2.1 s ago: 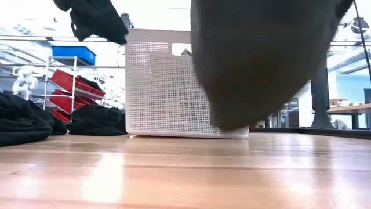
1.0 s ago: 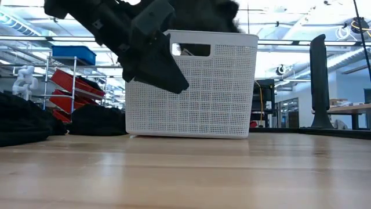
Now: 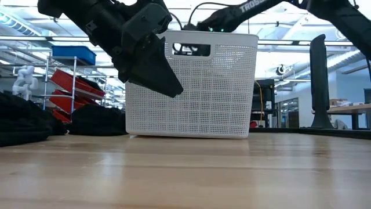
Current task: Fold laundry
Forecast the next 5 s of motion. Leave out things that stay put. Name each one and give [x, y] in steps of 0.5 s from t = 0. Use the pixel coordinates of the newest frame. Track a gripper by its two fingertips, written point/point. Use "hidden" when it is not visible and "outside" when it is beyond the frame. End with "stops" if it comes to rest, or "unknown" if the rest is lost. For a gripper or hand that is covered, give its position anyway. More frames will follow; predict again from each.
left gripper: [173, 97]/[182, 91] [173, 97]/[182, 91] [175, 96]/[184, 89] [176, 96]/[185, 90] [174, 98]/[184, 91] [172, 99]/[181, 92] [172, 98]/[180, 91] [167, 97]/[175, 90] [143, 92]/[150, 88] [88, 86]/[92, 84] [101, 80]/[105, 76]
right gripper: [177, 66]/[183, 67] [177, 72]/[190, 74] [194, 62]/[201, 63] [181, 36]/[186, 39] [172, 54]/[177, 57] [171, 69]/[176, 71] [173, 63]/[179, 65] [186, 9]/[190, 10] outside outside outside

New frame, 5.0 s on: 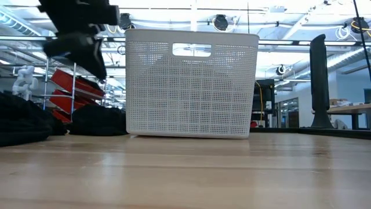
white mesh laundry basket: [191, 84] [204, 84] [230, 82] [231, 82] [228, 79] [173, 82] [173, 82] [173, 82] [180, 85] [188, 88] [193, 89]
dark grey garment: [193, 73] [205, 73] hidden hidden hidden hidden hidden hidden hidden hidden hidden
black Puma underwear: [101, 121] [108, 122] [132, 123] [137, 123] [141, 123] [102, 122] [102, 122] [102, 122] [124, 123] [152, 124] [168, 125]
left gripper: [101, 80]/[105, 76] [135, 86]/[139, 84] [183, 89]/[186, 86] [185, 70]/[190, 66] [169, 52]/[173, 48] [169, 53]/[173, 49] [146, 75]/[150, 73] [140, 82]/[144, 79] [136, 86]/[140, 84] [132, 90]/[136, 88] [129, 97]/[133, 95]
right gripper: outside outside outside [272, 76]/[277, 80] [280, 82]/[283, 85] [282, 86]/[286, 88] [234, 53]/[238, 57] [207, 74]/[211, 78] [216, 84]/[221, 88] [235, 92]/[240, 96] [242, 97]/[247, 101]

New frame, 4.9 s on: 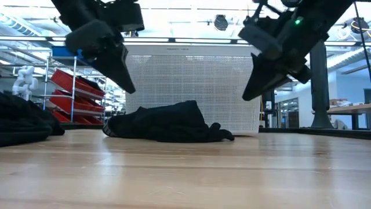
black Puma underwear: [168, 125] [168, 125] [168, 125] [178, 105] [96, 104] [77, 98] [85, 92] [95, 89] [114, 88] [159, 96] [195, 102]
left gripper: [131, 93]/[135, 91] [119, 115]/[124, 112] [110, 133]/[115, 130] [124, 59]/[128, 56] [83, 22]/[90, 19] [99, 8]/[107, 6] [120, 4]/[128, 1] [121, 7]/[129, 3] outside [129, 32]/[134, 29] [122, 61]/[128, 57]
right gripper: [242, 97]/[247, 100] [240, 98]/[245, 101] [239, 98]/[243, 102] [234, 63]/[239, 68] [225, 57]/[231, 64] [185, 37]/[185, 29] [154, 18]/[149, 3] [149, 9]/[146, 4] [165, 8]/[166, 4] [204, 13]/[209, 9] [229, 29]/[235, 28]

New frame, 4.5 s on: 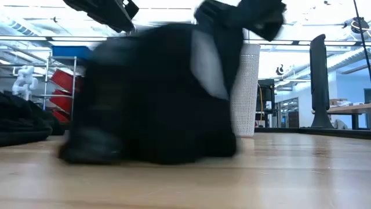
black Puma underwear: [159, 96] [195, 102] [230, 108] [250, 109] [243, 95] [236, 81] [276, 76] [282, 78] [278, 80] [279, 80] [288, 79]
left gripper: [129, 32]/[134, 29] [122, 61]/[128, 57] [114, 89]/[121, 85] [124, 103]/[131, 98] [142, 123]/[149, 118] [160, 144]/[167, 139] [185, 78]/[189, 73] [166, 43]/[171, 38] [165, 119]/[176, 110] [181, 147]/[191, 136] [209, 115]/[216, 107]
right gripper: [204, 13]/[209, 9] [229, 29]/[235, 28] [255, 46]/[262, 46] [270, 56]/[278, 57] outside outside outside outside outside outside outside

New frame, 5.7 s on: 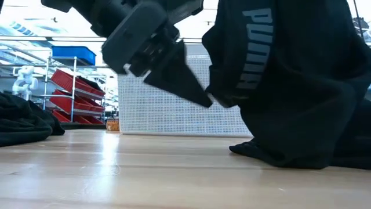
black Puma underwear: [292, 78] [294, 81] [293, 82] [295, 82] [297, 82] [300, 82] [296, 81] [247, 61] [138, 16] [145, 58] [158, 82]
left gripper: [208, 107]/[212, 103] [170, 129]/[177, 124] [186, 106]/[195, 98] [206, 101]/[214, 92] [228, 111]/[235, 101] [243, 118]/[250, 107] [234, 108]/[240, 99] [221, 96]/[227, 88] outside outside outside

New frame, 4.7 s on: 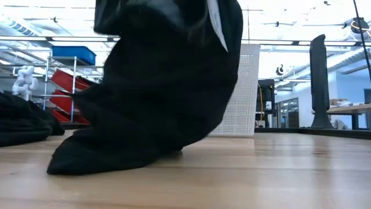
black Puma underwear: [159, 83] [157, 81] [166, 76] [181, 72] [223, 72] [264, 72] [288, 87] [288, 118] [289, 134] [286, 137] [286, 121]
right gripper: outside outside outside outside outside outside outside [270, 96]/[279, 97] [265, 134]/[274, 136] [259, 138]/[268, 139] [257, 111]/[266, 112]

